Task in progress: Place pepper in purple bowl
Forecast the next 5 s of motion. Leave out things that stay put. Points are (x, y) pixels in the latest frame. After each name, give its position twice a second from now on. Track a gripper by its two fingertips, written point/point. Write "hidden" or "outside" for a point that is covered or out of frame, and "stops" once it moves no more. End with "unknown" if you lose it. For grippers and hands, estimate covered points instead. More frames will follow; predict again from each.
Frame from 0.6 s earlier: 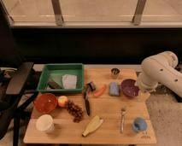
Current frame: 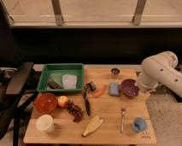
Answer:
robot's right gripper: (139, 102)/(135, 86) (139, 102)/(135, 86) (139, 102)/(135, 86) (139, 102)/(135, 86) (137, 101)/(130, 84) (124, 99)/(111, 86) (118, 99)/(105, 86) (113, 99)/(101, 87) (97, 100)/(86, 88) (96, 99)/(87, 88) (103, 98)/(95, 86)

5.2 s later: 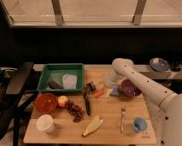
red-orange chili pepper: (100, 92) (100, 92) (100, 92) (101, 93) (101, 94) (101, 91) (101, 84) (112, 77) (117, 75) (122, 76) (129, 80)
robot's right gripper: (104, 98)/(96, 86) (103, 99)/(95, 88) (104, 100)/(97, 89) (105, 101)/(98, 90) (103, 100)/(97, 92) (100, 96)/(99, 95) (100, 87)/(99, 86) (111, 77)/(110, 76) (117, 77)/(117, 76) (120, 77)/(119, 76) (131, 81)/(131, 79)

